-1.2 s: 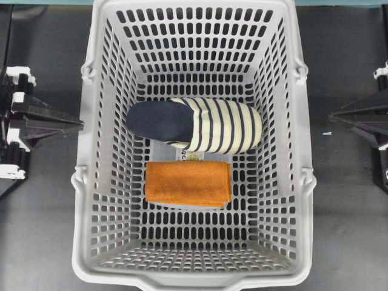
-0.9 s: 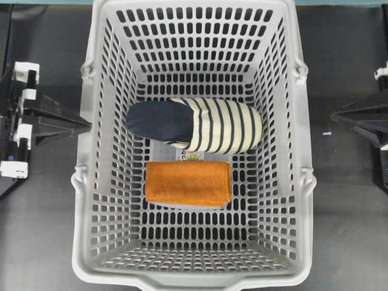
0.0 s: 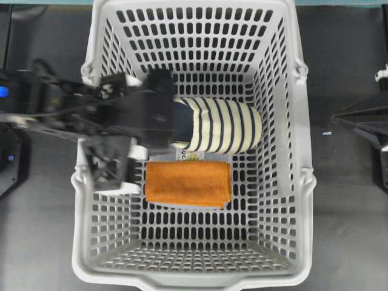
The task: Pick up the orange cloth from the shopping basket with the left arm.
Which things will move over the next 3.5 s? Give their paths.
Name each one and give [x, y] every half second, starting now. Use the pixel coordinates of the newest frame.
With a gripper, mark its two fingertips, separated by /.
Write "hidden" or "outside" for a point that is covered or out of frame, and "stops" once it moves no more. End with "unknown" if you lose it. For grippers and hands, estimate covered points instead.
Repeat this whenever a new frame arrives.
orange cloth: [188, 184] [188, 184] [188, 184] [189, 186] [191, 175] [195, 155] [197, 146] [197, 145]
left gripper: [143, 115]/[139, 161] [174, 134]/[170, 178] [185, 155]/[182, 195] [184, 167]/[181, 188] [182, 161]/[181, 172] [181, 139]/[180, 149] [181, 129]/[180, 138] [181, 128]/[180, 137]
right gripper: [332, 115]/[332, 119] [333, 116]/[333, 119] [335, 117]/[335, 121] [334, 118]/[334, 121] [335, 118]/[335, 122] [337, 117]/[337, 121] [340, 118]/[340, 122] [343, 118]/[343, 123]

